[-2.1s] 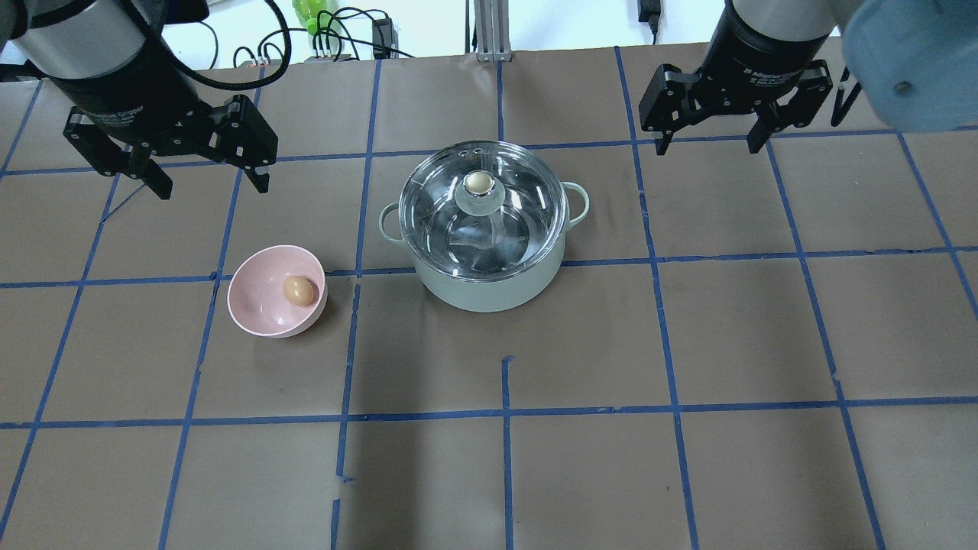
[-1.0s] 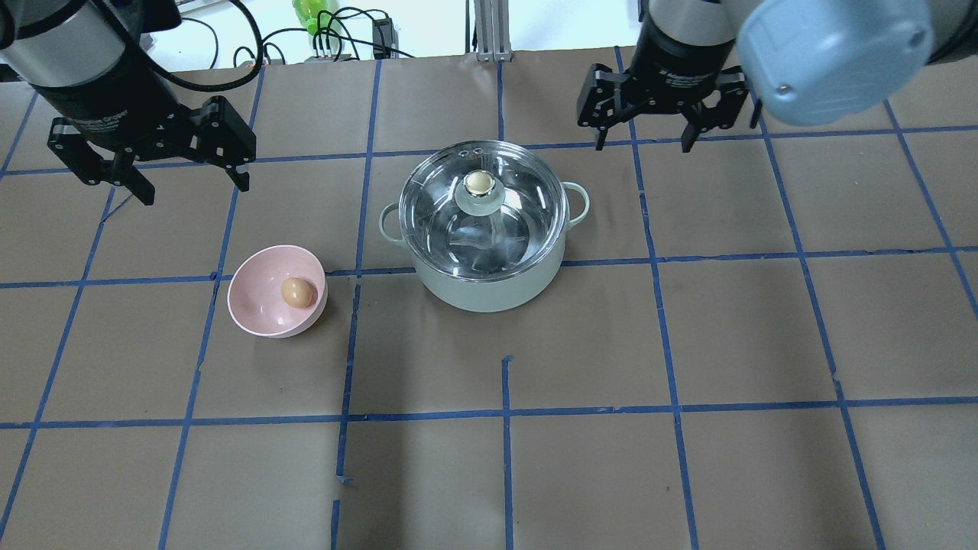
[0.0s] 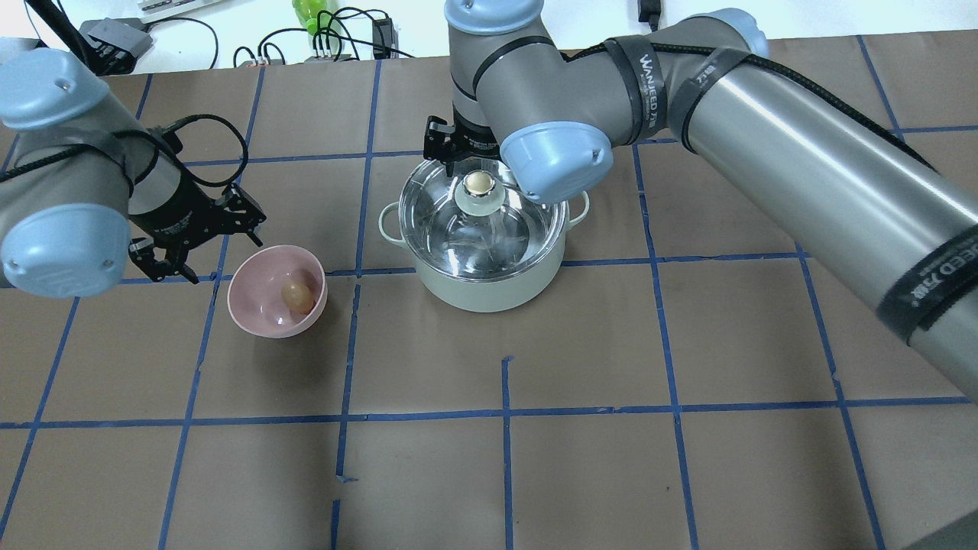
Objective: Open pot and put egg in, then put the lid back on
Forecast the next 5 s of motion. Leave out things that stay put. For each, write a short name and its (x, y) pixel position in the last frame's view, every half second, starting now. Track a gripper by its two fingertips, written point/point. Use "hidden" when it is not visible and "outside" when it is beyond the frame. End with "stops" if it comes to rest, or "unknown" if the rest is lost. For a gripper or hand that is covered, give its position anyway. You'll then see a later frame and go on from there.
glass pot lid: (483, 209) (483, 209) (483, 209) (483, 209) (483, 209) (483, 209) (483, 209) (487, 200) (512, 192) (594, 189) (677, 187)
robot's left gripper: (197, 276)/(255, 242) (229, 302)/(279, 266) (248, 307)/(295, 271) (252, 310)/(297, 272) (256, 311)/(298, 272) (260, 317)/(301, 277) stops
robot's right gripper: (457, 172)/(520, 181) (461, 182)/(523, 190) (452, 184)/(513, 187) (453, 196)/(513, 195) (454, 196)/(511, 194) (456, 193)/(508, 191) (461, 193)/(500, 192) (467, 193)/(500, 191) (486, 164)/(521, 164) (590, 150)/(631, 153) (664, 157)/(707, 155)

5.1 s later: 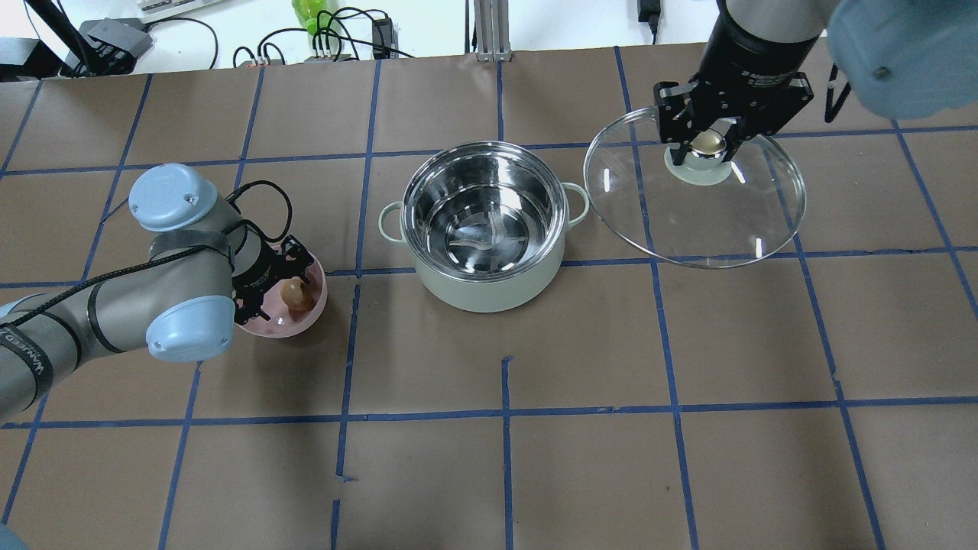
glass pot lid: (695, 186) (720, 182) stops
brown egg: (295, 295) (293, 299) (290, 302) (290, 302) (289, 297) (285, 274) (298, 235) (348, 224) (401, 214) (446, 208) (442, 216)
robot's left gripper: (267, 314)/(303, 280) (271, 311)/(301, 284) (279, 306)/(297, 289) (279, 306)/(298, 289) (278, 303)/(297, 286) (273, 281)/(292, 264) (284, 240)/(305, 223) (346, 198)/(369, 181) (414, 199)/(437, 185) (434, 210)/(457, 198) (431, 218)/(455, 206)
robot's right gripper: (677, 160)/(721, 157) (704, 157)/(748, 153) stops

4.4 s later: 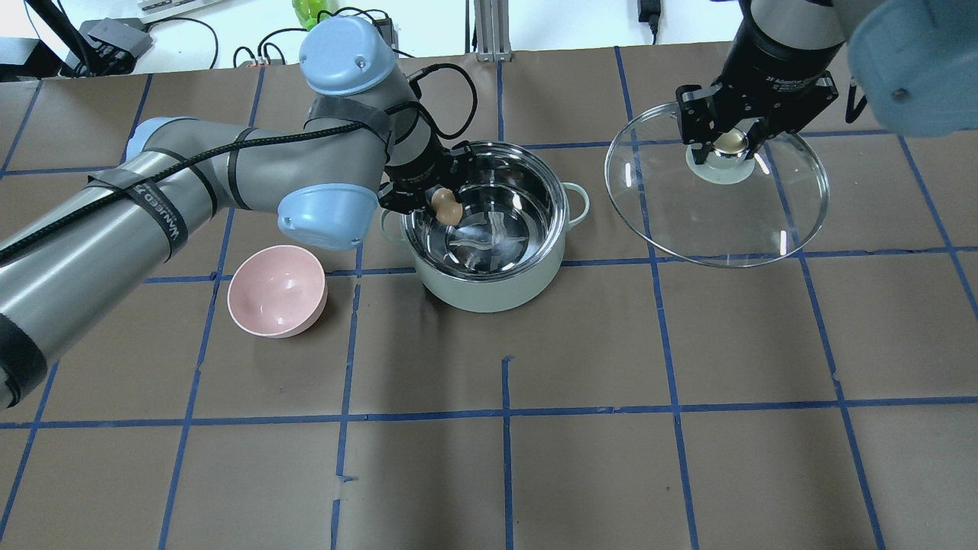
glass pot lid: (717, 183) (716, 183) (716, 183) (714, 183) (695, 181) (575, 174) (532, 185) (492, 194) (489, 199) (486, 203) (485, 205)
brown egg: (446, 206) (443, 215) (440, 224) (438, 232) stops
robot's left gripper: (432, 208)/(456, 196) (433, 218)/(456, 206) (421, 209)/(451, 195) (381, 174)/(420, 157) (256, 185)/(312, 169) (170, 192)/(258, 178) (164, 205)/(256, 194) (149, 179)/(241, 175) (159, 172)/(247, 167) (160, 176)/(248, 170) (149, 178)/(239, 171)
robot's right gripper: (700, 158)/(744, 154) (700, 159)/(744, 155) (699, 159)/(744, 155) (698, 158)/(743, 154) (685, 158)/(729, 155) (558, 152)/(596, 151) (492, 168)/(527, 167) (477, 176)/(510, 175) (473, 181)/(506, 180) (469, 187)/(503, 186) (467, 188)/(501, 187)

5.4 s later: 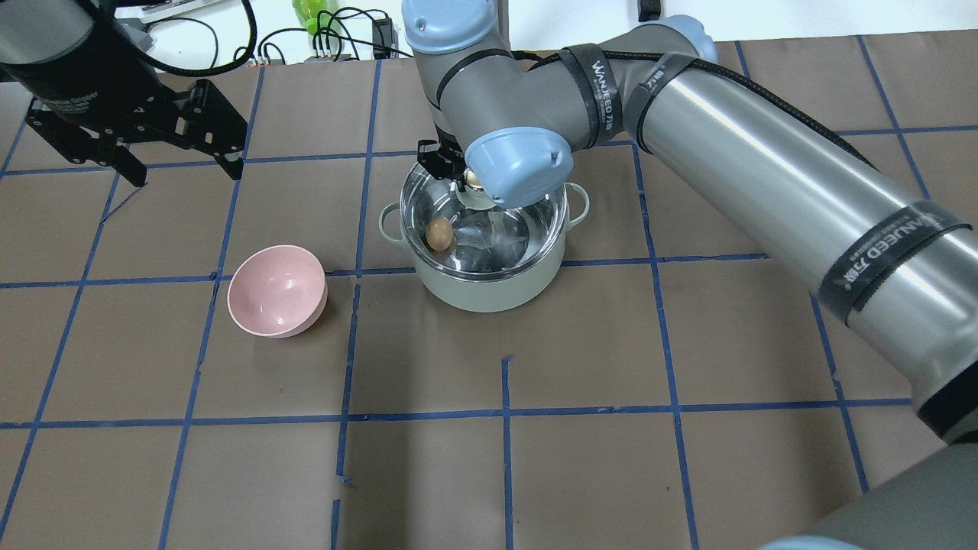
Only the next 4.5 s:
robot's right gripper: (468, 187)/(501, 187) (469, 191)/(502, 190) (469, 192)/(502, 191) (469, 194)/(502, 194) (469, 196)/(503, 195) (458, 185)/(521, 181) (535, 157)/(606, 154) (674, 157)/(757, 157) (691, 165)/(776, 167) (684, 148)/(771, 150)

